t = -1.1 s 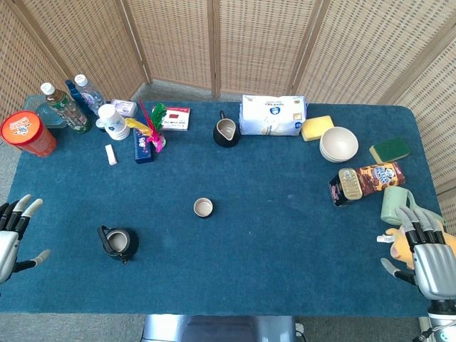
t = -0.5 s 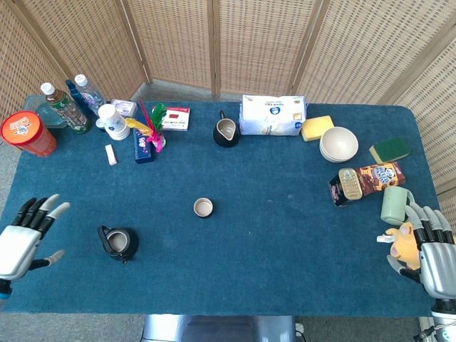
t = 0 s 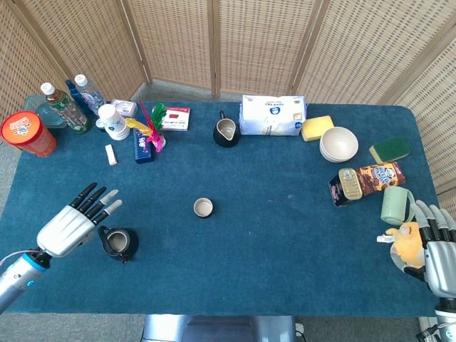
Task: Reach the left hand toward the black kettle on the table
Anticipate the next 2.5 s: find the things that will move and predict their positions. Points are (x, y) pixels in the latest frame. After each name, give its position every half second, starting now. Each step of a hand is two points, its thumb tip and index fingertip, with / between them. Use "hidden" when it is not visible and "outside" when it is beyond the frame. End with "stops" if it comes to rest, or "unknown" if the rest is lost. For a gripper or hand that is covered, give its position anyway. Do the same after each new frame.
black kettle: (119, 244) (119, 244) (118, 241) (122, 229) (137, 209) (152, 190)
left robot hand: (90, 236)/(120, 202) (106, 239)/(132, 216) (121, 235)/(130, 231) (136, 217)/(128, 230) (151, 192)/(142, 207) (166, 167)/(157, 185)

